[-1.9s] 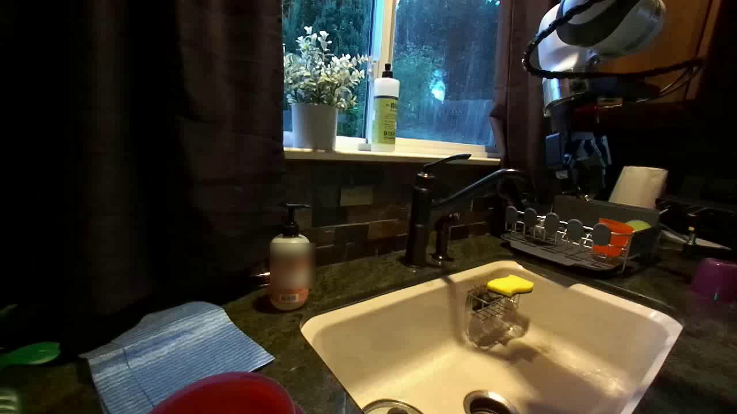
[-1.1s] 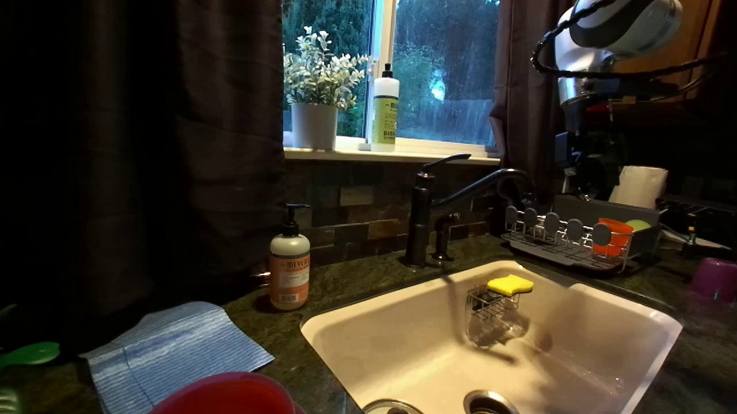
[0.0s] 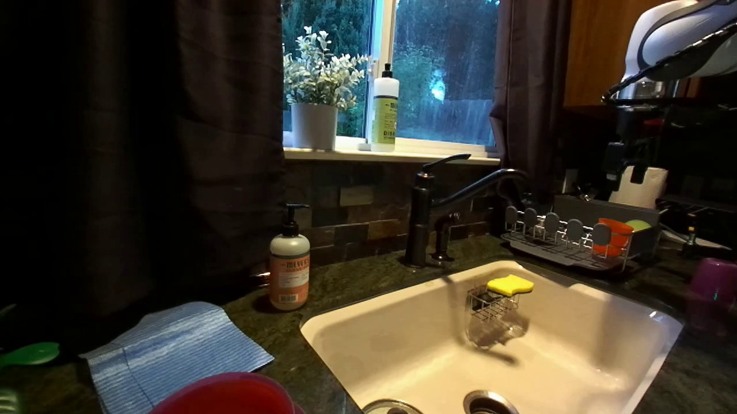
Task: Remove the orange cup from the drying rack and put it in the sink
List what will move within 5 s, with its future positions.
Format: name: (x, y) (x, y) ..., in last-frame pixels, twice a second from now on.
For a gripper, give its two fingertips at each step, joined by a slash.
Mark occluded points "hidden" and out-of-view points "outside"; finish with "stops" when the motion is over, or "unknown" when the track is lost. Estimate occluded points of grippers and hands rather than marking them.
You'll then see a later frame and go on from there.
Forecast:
orange cup: (611, 237) (611, 237) (611, 237) (611, 237) (611, 237) (611, 237) (611, 237) (611, 237) (612, 237) (614, 234) (619, 218)
gripper: (637, 183)/(615, 190) (652, 199)/(629, 200) (662, 204)/(638, 205) (654, 203)/(633, 207) (643, 210)/(624, 214) (628, 215)/(609, 218) (628, 214)/(607, 217) (629, 216)/(602, 216) (615, 222)/(600, 221) (606, 221)/(605, 220) (613, 204)/(612, 204)

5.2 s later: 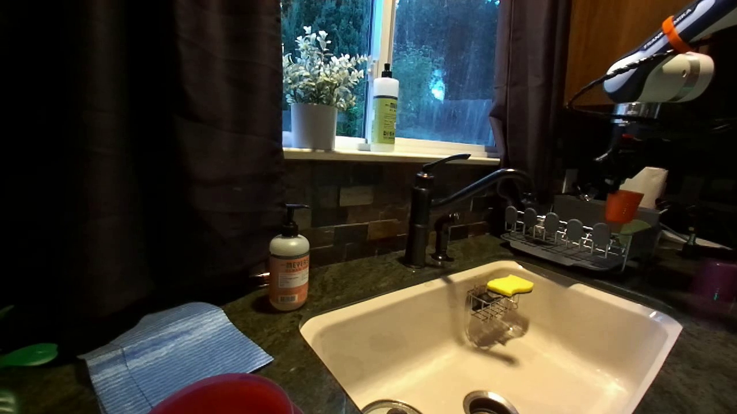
orange cup: (622, 207) (607, 186) (595, 189) (585, 206) (564, 235) (547, 257) (539, 266) (533, 273) (529, 287) (522, 304) (509, 328)
gripper: (615, 192)/(614, 192) (601, 168)/(600, 168) (588, 178)/(587, 178) (586, 185)/(585, 185) (560, 223)/(560, 223) (544, 249)/(544, 250) (541, 255)/(541, 256) (533, 267)/(533, 267) (528, 290)/(528, 291) (523, 297)/(524, 298) (508, 330)/(508, 331)

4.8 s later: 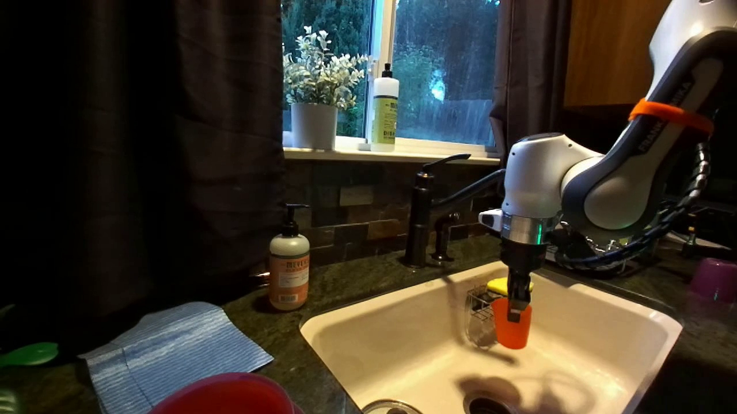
orange cup: (512, 323) (503, 335) (488, 342) (487, 353) (489, 359) (493, 359) (500, 359) stops
gripper: (513, 318)/(513, 320) (505, 330)/(505, 331) (490, 339)/(490, 340) (484, 353)/(484, 354) (491, 357)/(491, 359) (494, 356)/(494, 357) (498, 354)/(498, 355) (504, 354)/(503, 357) (519, 347)/(509, 361) (526, 330)/(513, 349) (543, 332)/(527, 350)

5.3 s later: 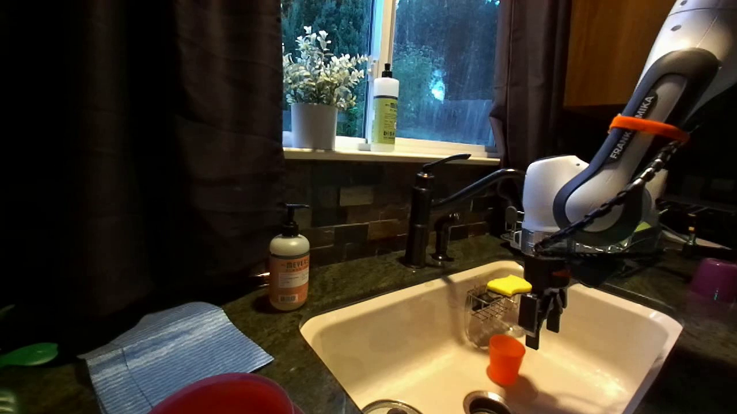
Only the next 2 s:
gripper: (552, 331)/(534, 347) (576, 297)/(559, 313) (601, 265)/(585, 281) (613, 226)/(600, 244) (592, 197)/(577, 215)

